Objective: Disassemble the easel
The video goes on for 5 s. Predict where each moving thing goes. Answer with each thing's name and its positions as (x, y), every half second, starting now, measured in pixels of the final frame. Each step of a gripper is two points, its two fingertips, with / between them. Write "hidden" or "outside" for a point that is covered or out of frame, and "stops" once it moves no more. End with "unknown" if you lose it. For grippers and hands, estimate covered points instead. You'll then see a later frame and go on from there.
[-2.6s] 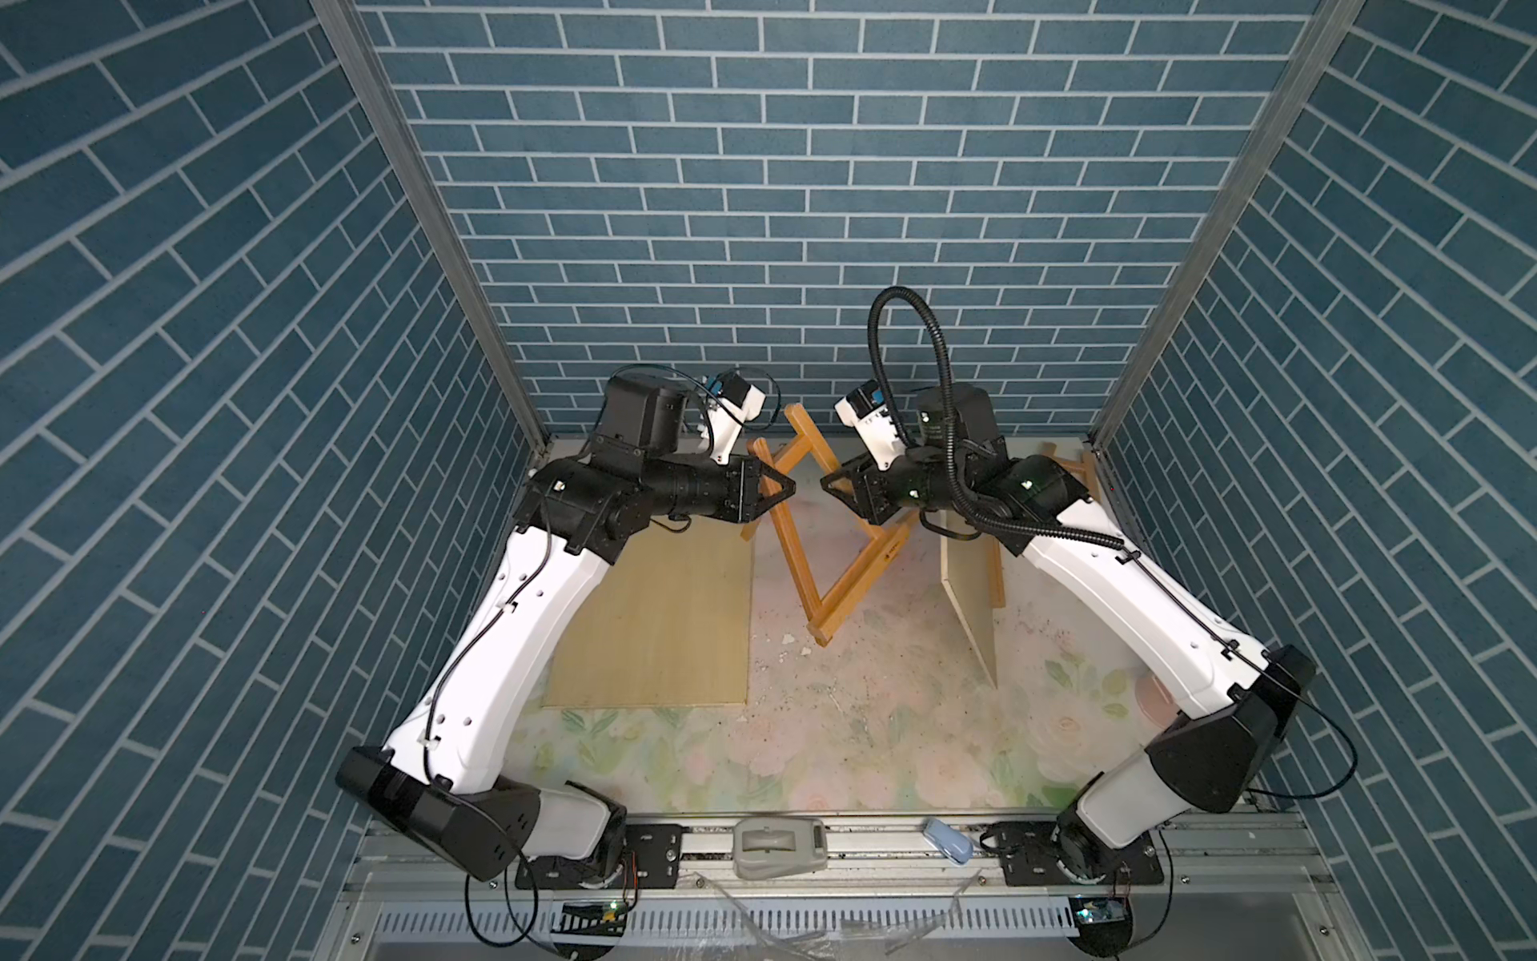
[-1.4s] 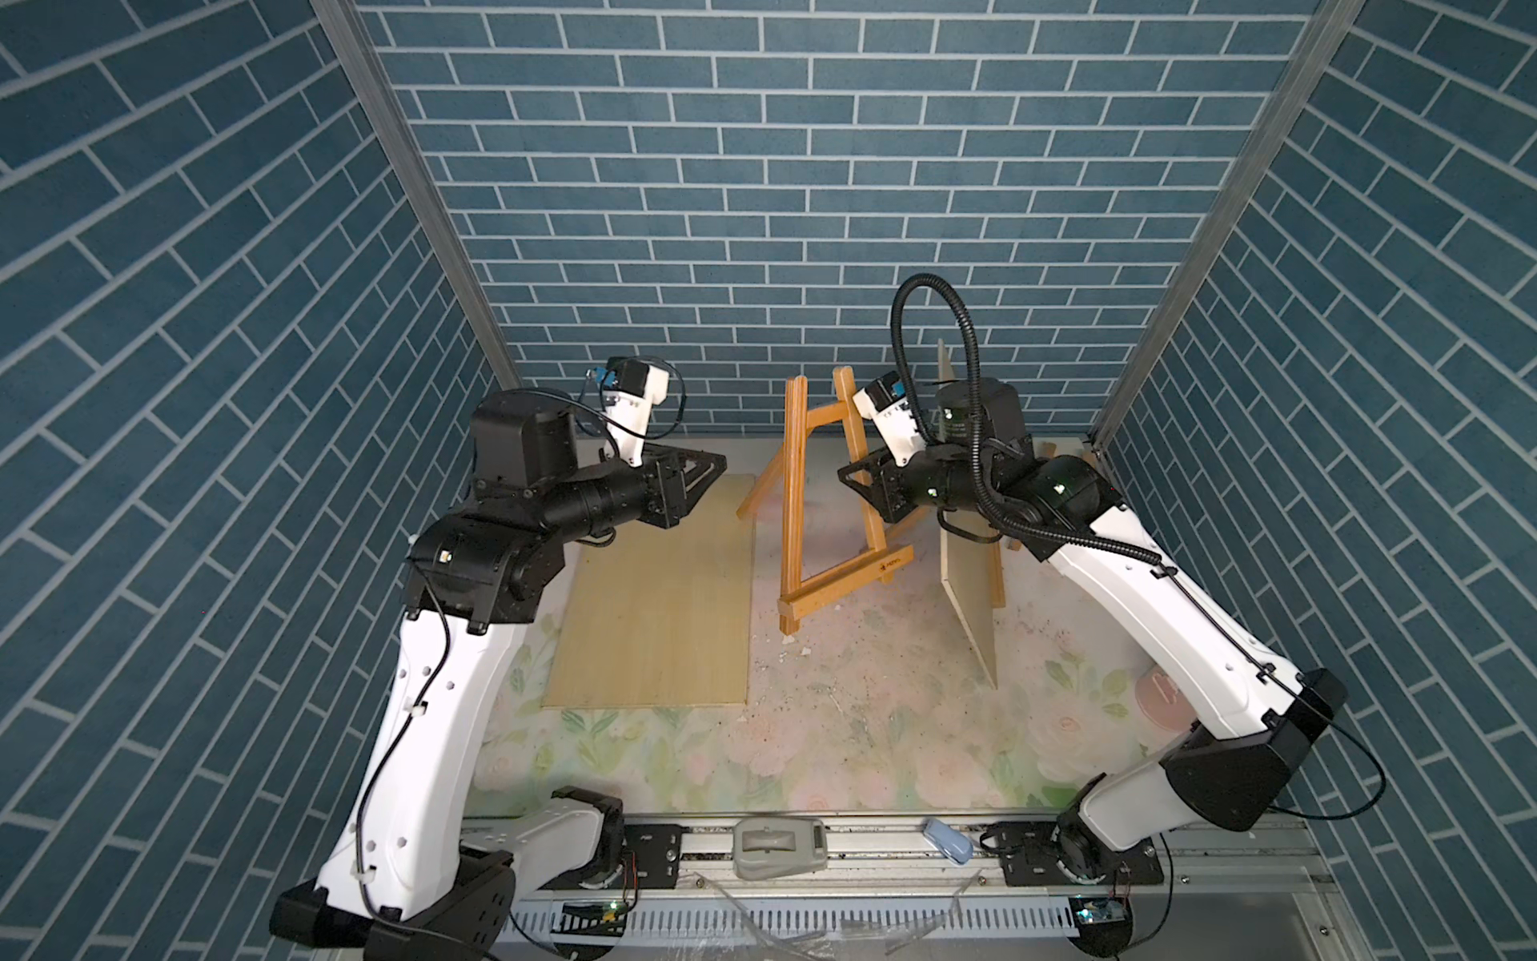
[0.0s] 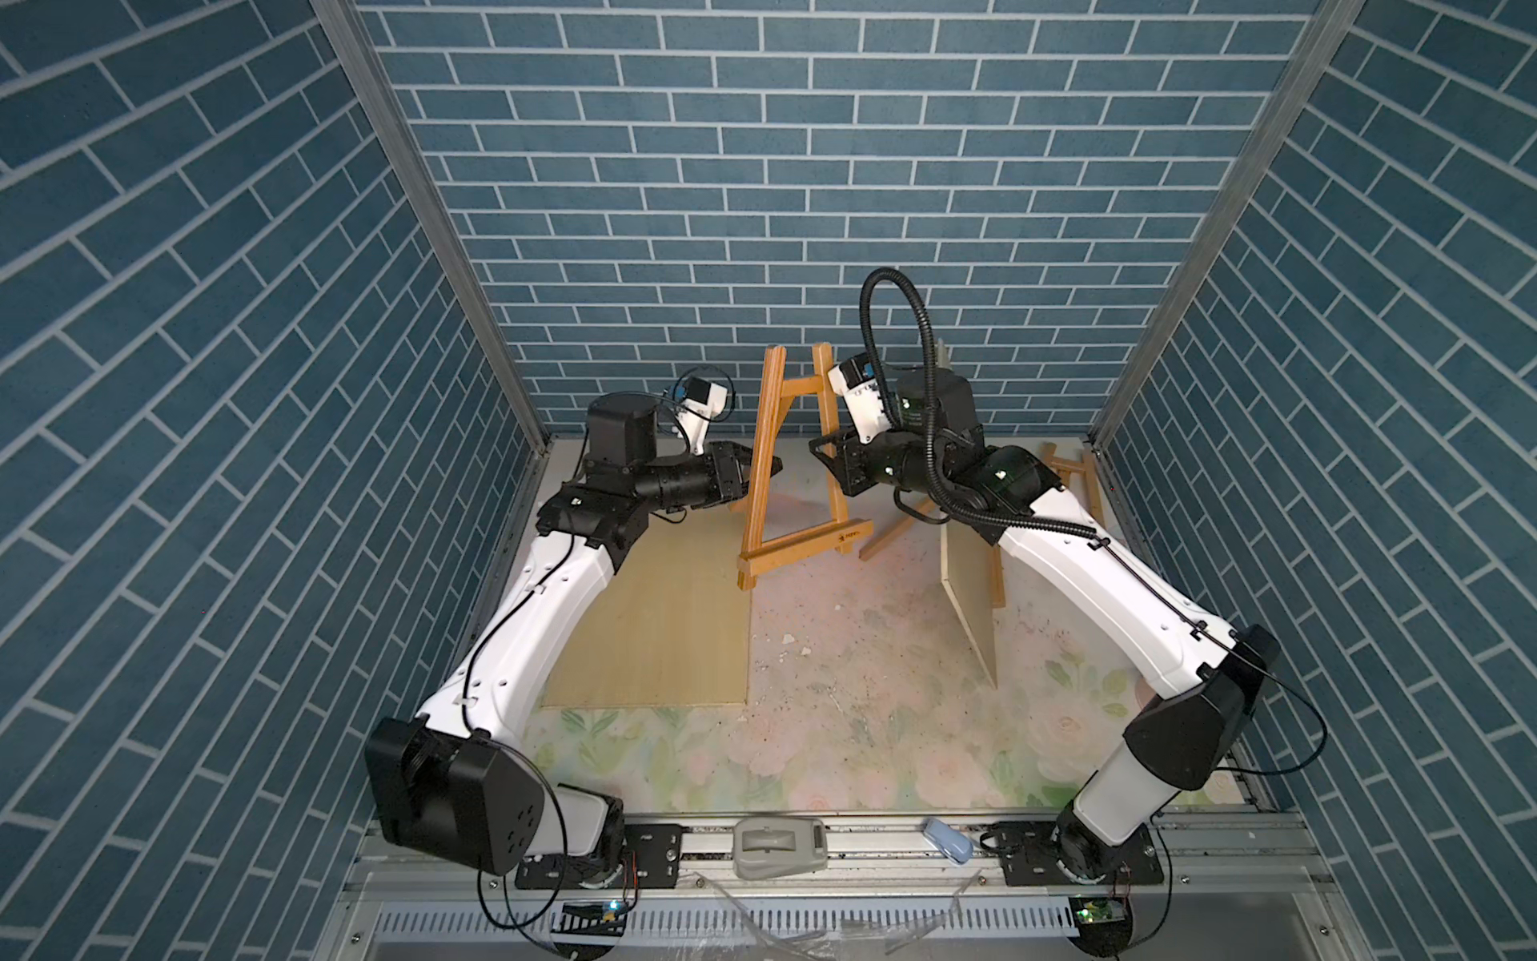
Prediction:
left gripper: (780, 461)/(780, 471) (778, 464)/(778, 474) (776, 468)/(776, 477) (773, 471)/(773, 480) (753, 471)/(753, 484) (716, 459)/(716, 470) (731, 469)/(731, 479) (760, 485)/(760, 494) (762, 488)/(762, 495) (755, 466)/(755, 473) (767, 456)/(767, 464)
right gripper: (809, 442)/(812, 452) (807, 438)/(809, 448) (805, 434)/(807, 444) (802, 430)/(804, 440) (810, 434)/(812, 444) (819, 418)/(822, 427) (817, 426)/(819, 435) (811, 441)/(813, 451) (811, 443)/(813, 453) (818, 438)/(820, 448) (843, 434)/(845, 443)

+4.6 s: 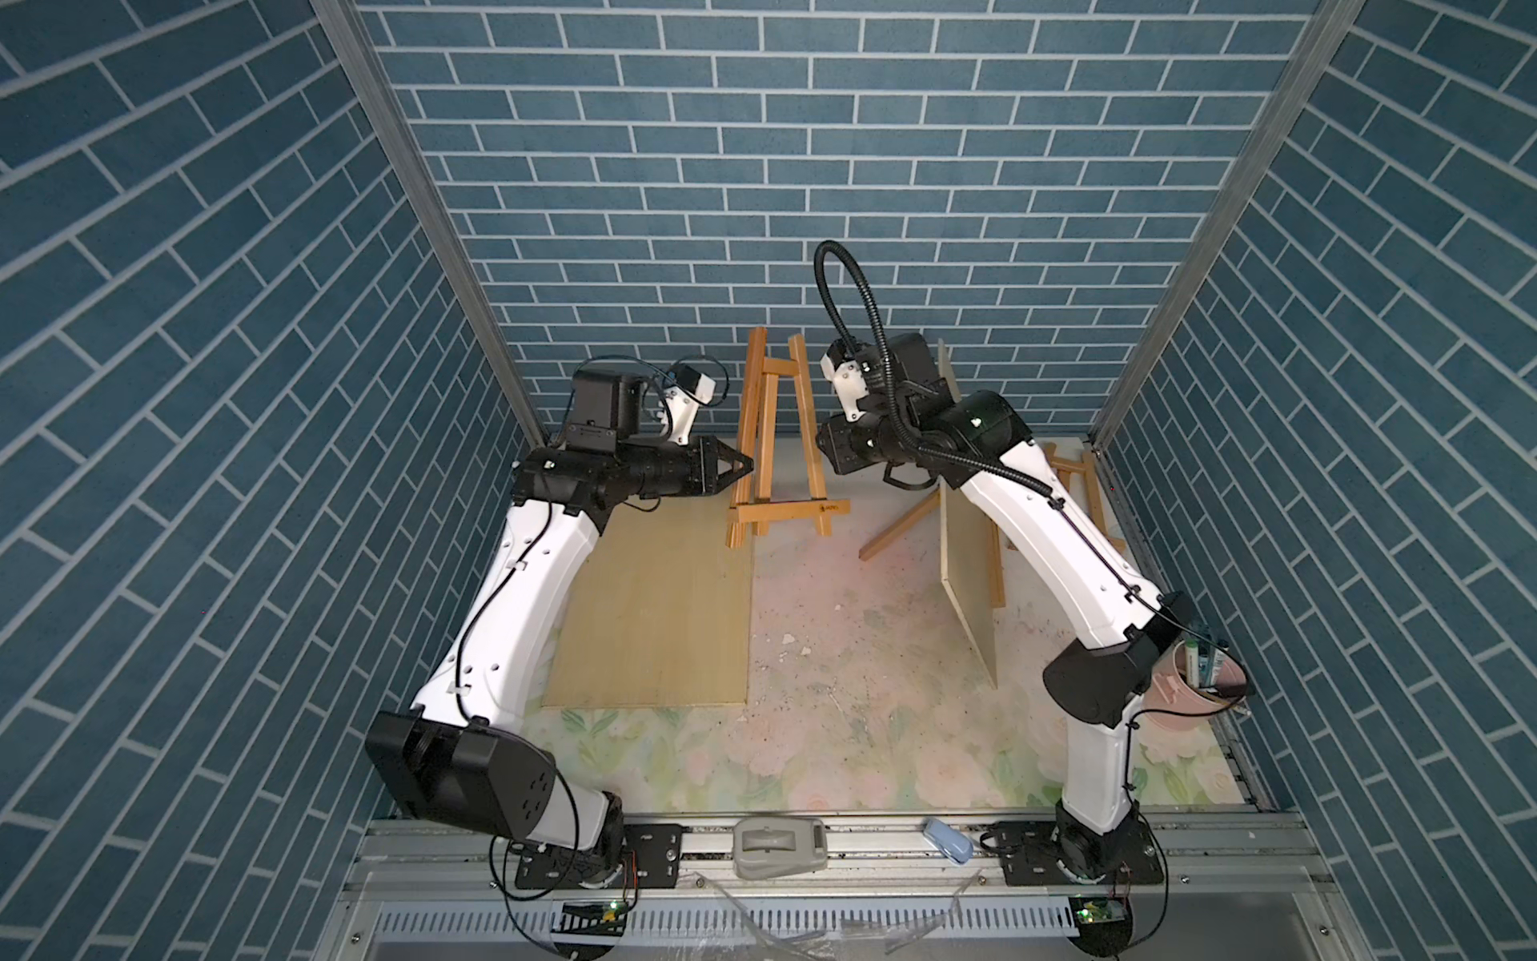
wooden easel: (780, 447) (795, 445) (810, 443) (826, 451) (839, 483) (838, 493) stops
left gripper: (754, 461)/(754, 468) (770, 455)/(770, 462) (787, 449)/(787, 456) (803, 452)/(803, 459) (813, 478)/(813, 485) (814, 485)/(807, 498) (813, 479)/(796, 500) (806, 431)/(796, 447) (783, 375)/(783, 382) (765, 417)/(765, 424) (752, 428)/(752, 436)
right gripper: (819, 437)/(821, 447) (849, 433)/(851, 443) (879, 429)/(881, 438) (905, 425)/(907, 435) (908, 427)/(911, 437) (906, 433)/(909, 443) (910, 440)/(912, 450) (951, 427)/(952, 437) (1069, 435)/(1071, 444) (1033, 543)/(1035, 551) (1011, 560)/(1012, 569)

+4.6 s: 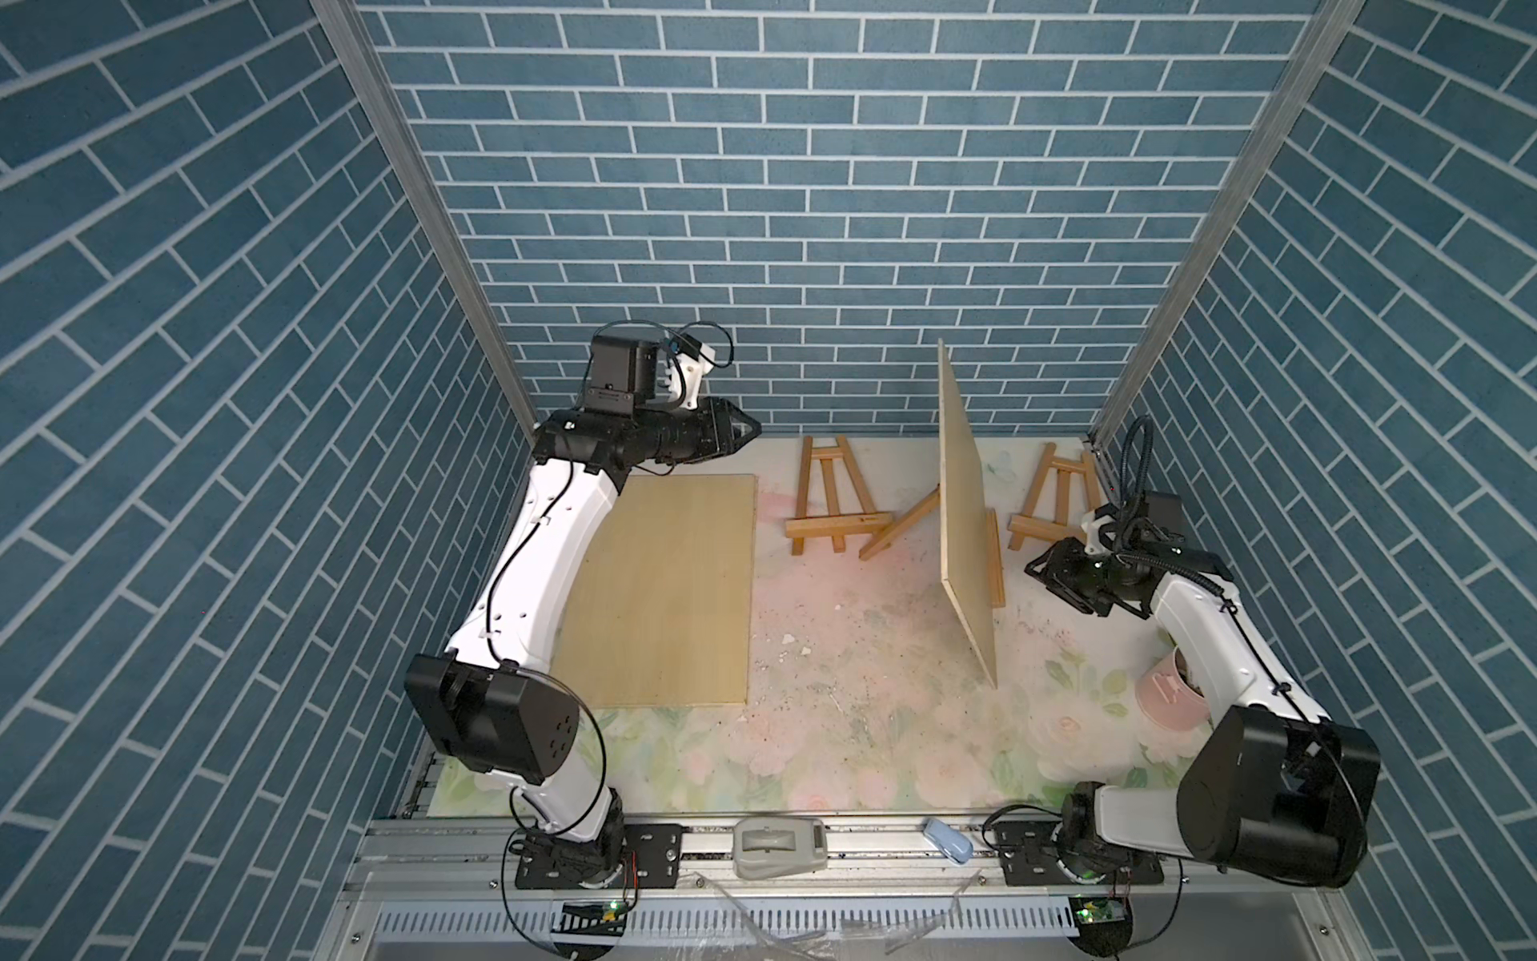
light wooden board: (965, 517) (965, 517) (965, 517) (965, 517) (962, 522) (936, 540) (905, 560) (898, 569) stops
wooden easel: (956, 521) (956, 521) (956, 521) (956, 521) (954, 529) (931, 545) (903, 562) stops
left gripper: (761, 425)/(761, 432) (749, 429)/(749, 436) (747, 434)/(747, 441) (751, 439)/(751, 446) (752, 440)/(752, 447) (772, 436)/(772, 444) (797, 432)/(797, 440) (850, 473)/(848, 483) (881, 507)/(877, 519) (893, 500)/(885, 510) (898, 497)/(889, 507)
right gripper: (1025, 565)/(1028, 572) (1007, 559)/(1008, 568) (996, 555)/(998, 565) (990, 555)/(993, 563) (990, 567)/(992, 574) (969, 583)/(972, 590) (944, 601)/(946, 608) (934, 608)/(937, 615) (961, 589)/(963, 596) (969, 595)/(972, 603) (973, 598)/(975, 605)

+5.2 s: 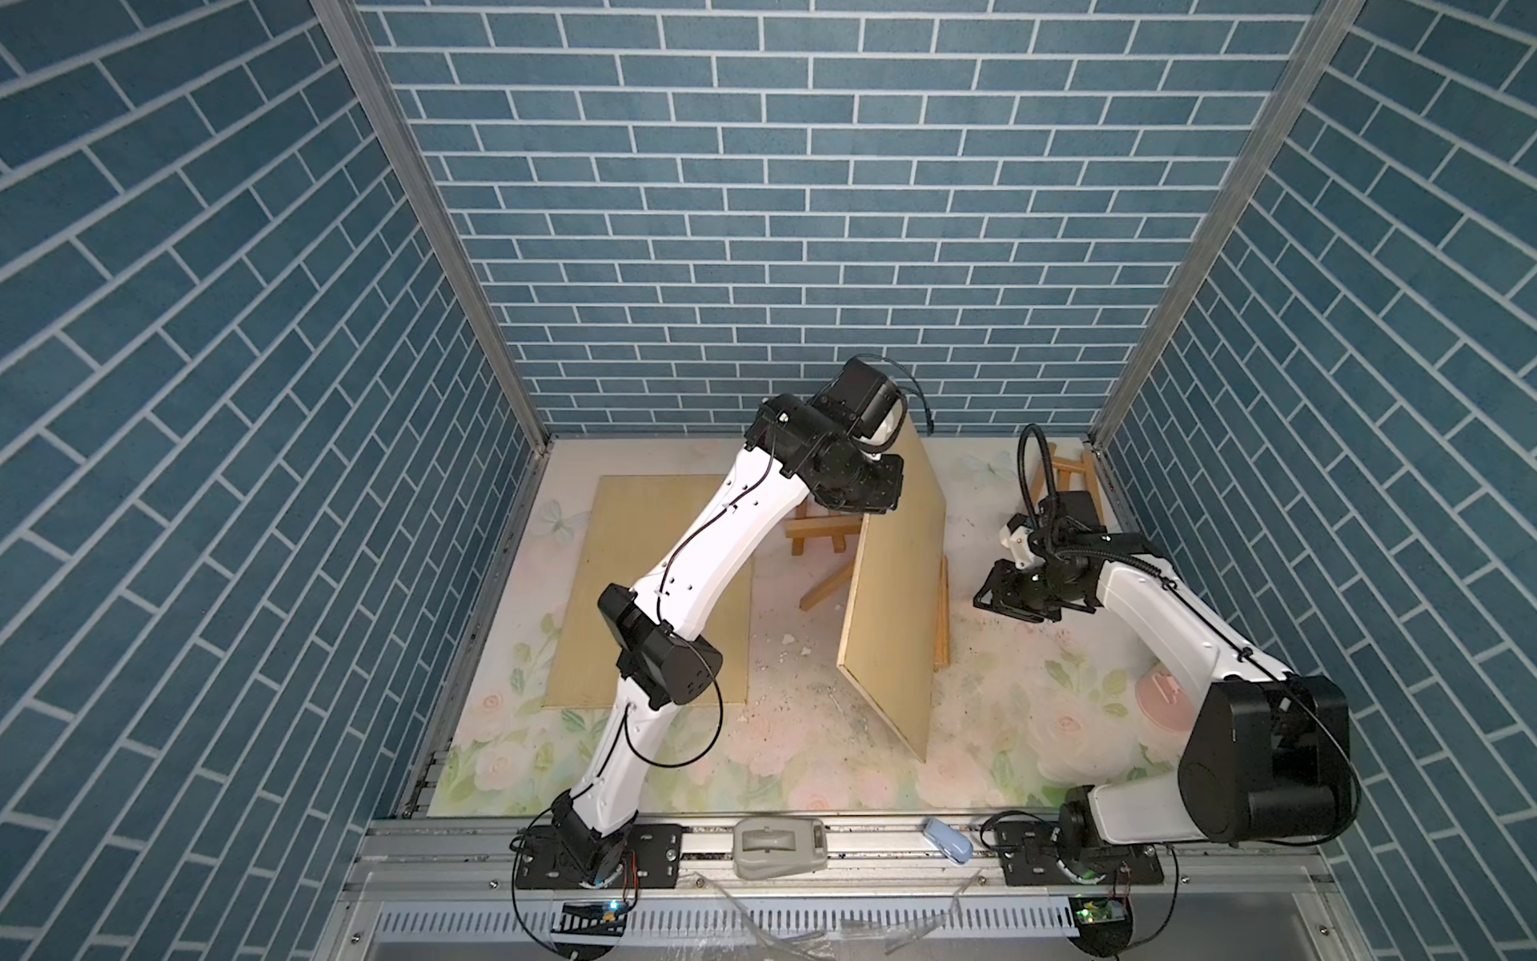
light wooden board: (896, 574) (888, 566) (858, 541) (750, 502) (692, 499) (668, 533) (658, 563) (658, 568) stops
left gripper: (898, 497)/(889, 507) (896, 491)/(885, 501) (857, 471)/(845, 481) (720, 441)/(708, 451) (640, 434)/(629, 443) (636, 464)/(629, 473) (614, 504)/(610, 513) (611, 512)/(607, 521) (607, 523)/(602, 530) (605, 530)/(600, 537) (603, 537)/(598, 544)
right gripper: (973, 598)/(975, 605) (971, 595)/(973, 602) (968, 586)/(971, 594) (971, 573)/(973, 582) (973, 559)/(975, 567) (973, 555)/(975, 565) (953, 550)/(955, 559) (920, 535)/(923, 542) (825, 531)/(831, 541) (784, 578)/(793, 589) (752, 615)/(764, 627)

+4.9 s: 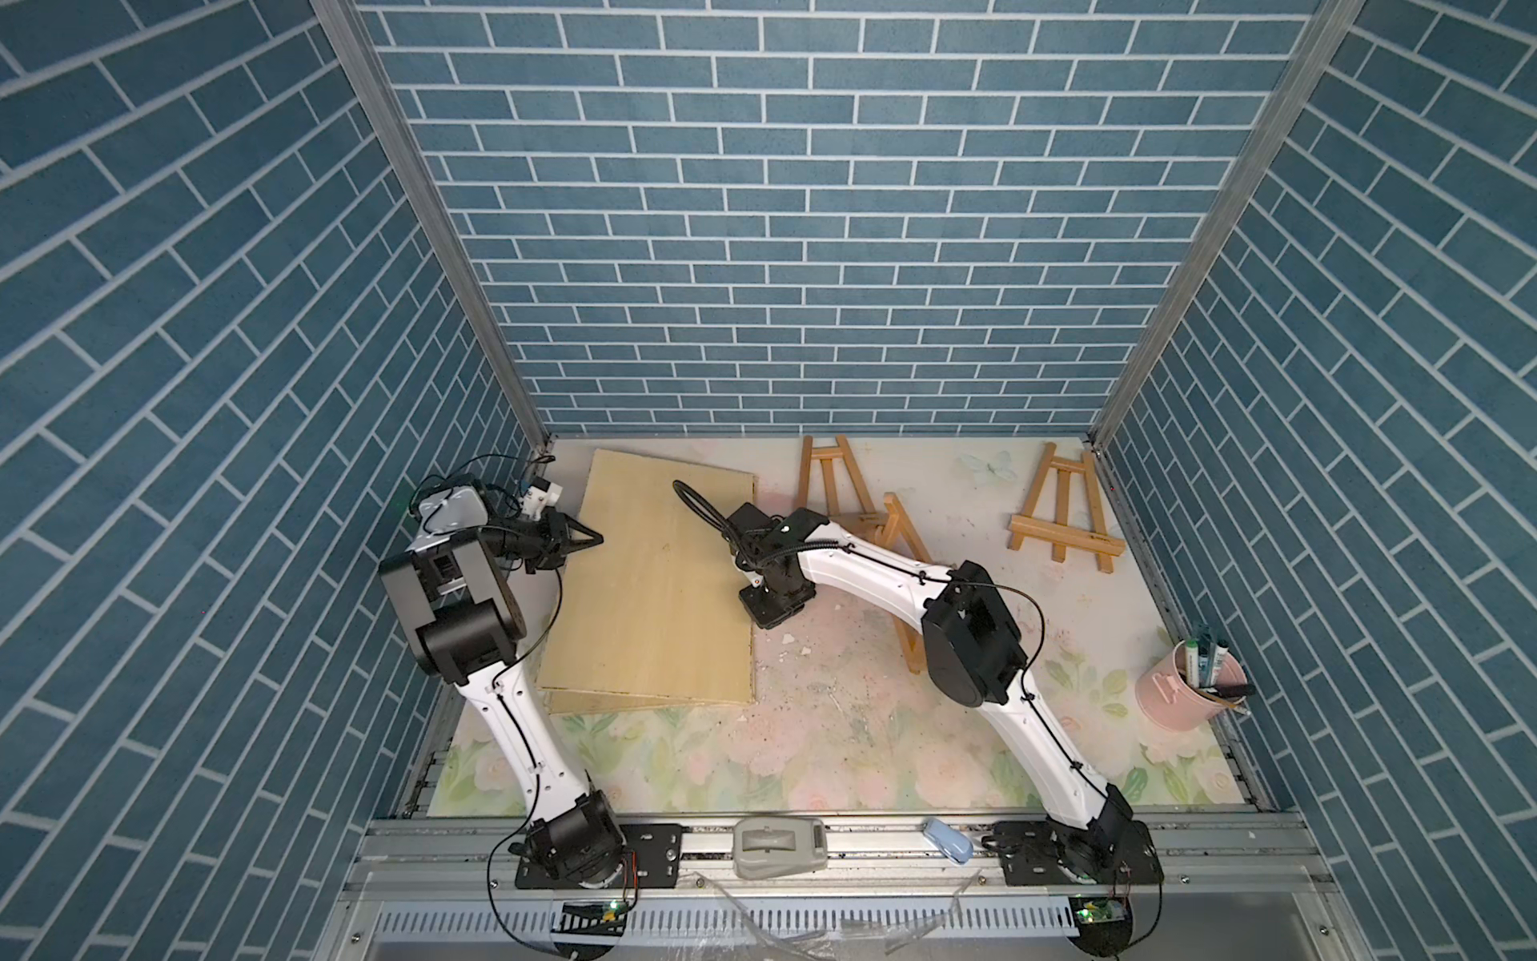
left gripper: (603, 536)/(598, 543) (603, 541)/(598, 548) (591, 565)/(567, 586) (543, 562)/(533, 577) (552, 565)/(548, 586) (569, 553)/(569, 574) (572, 547)/(572, 569) stops
right gripper: (752, 615)/(764, 627) (752, 613)/(764, 625) (754, 615)/(764, 627) (757, 617)/(768, 629) (764, 574)/(776, 586) (757, 577)/(768, 589) (754, 574)/(765, 586) stops

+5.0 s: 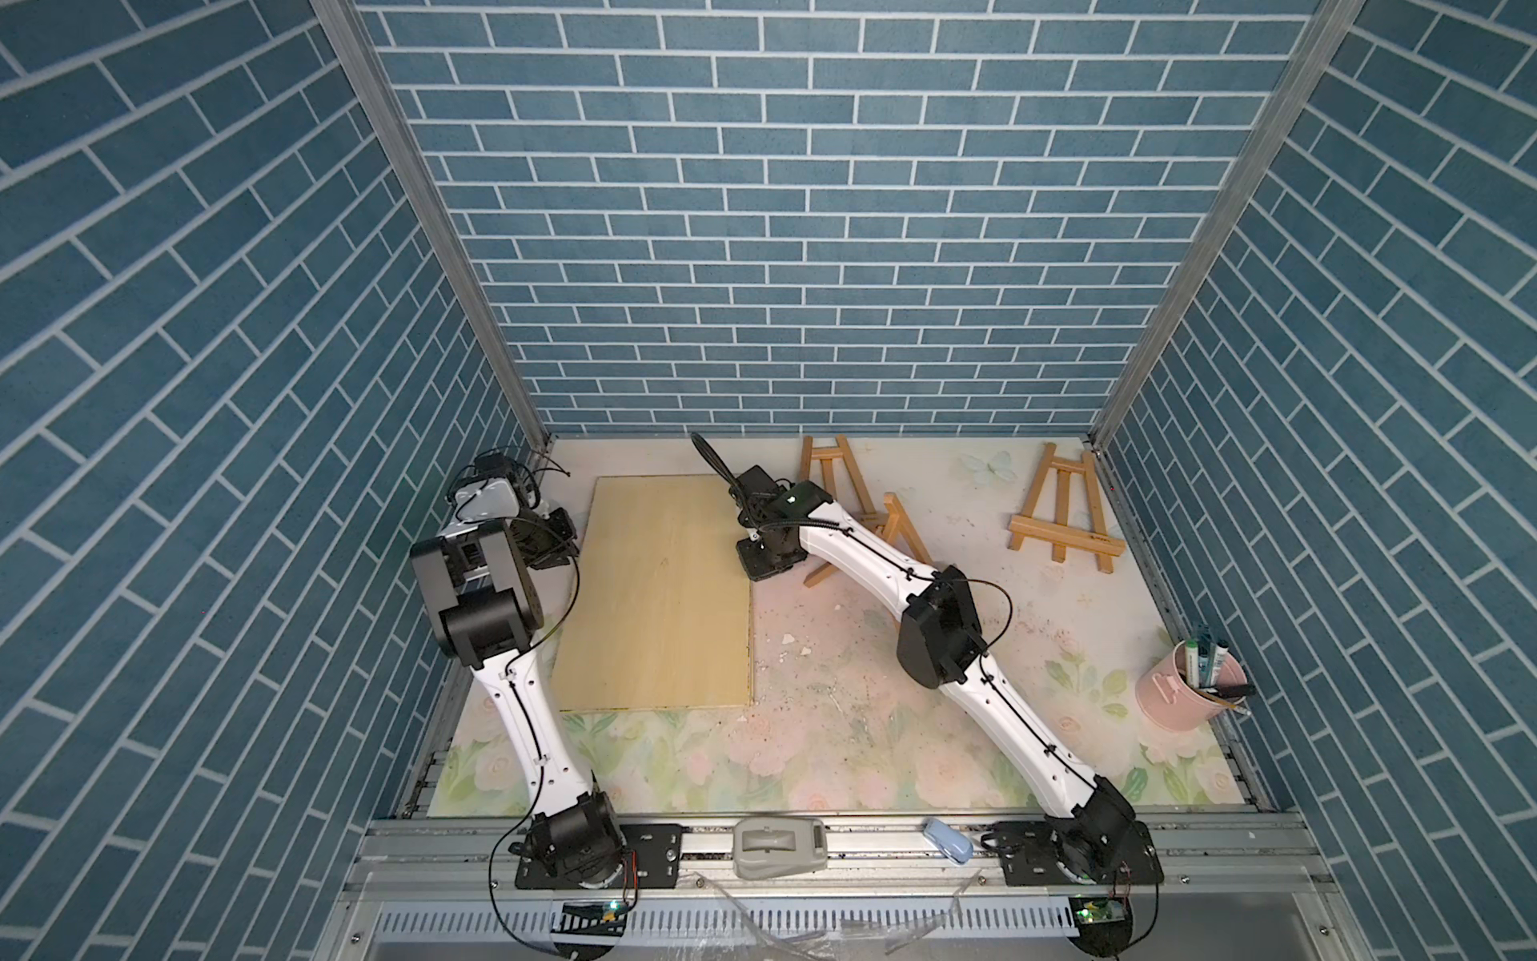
left gripper: (576, 536)/(576, 557) (572, 548)/(570, 570) (562, 579)/(555, 603) (557, 617)/(550, 644) (557, 625)/(550, 649) (557, 625)/(550, 649) (555, 625)/(548, 649) (545, 599)/(541, 620) (536, 559)/(535, 575) (597, 514)/(593, 528) (721, 519)/(718, 531)
right gripper: (745, 569)/(754, 581) (759, 589)/(769, 601) (788, 632)/(800, 644) (771, 668)/(785, 680) (754, 668)/(771, 680) (749, 668)/(766, 680) (745, 666)/(762, 680) (758, 648)/(773, 661) (770, 618)/(784, 629) (811, 564)/(819, 574) (946, 533)/(951, 543)

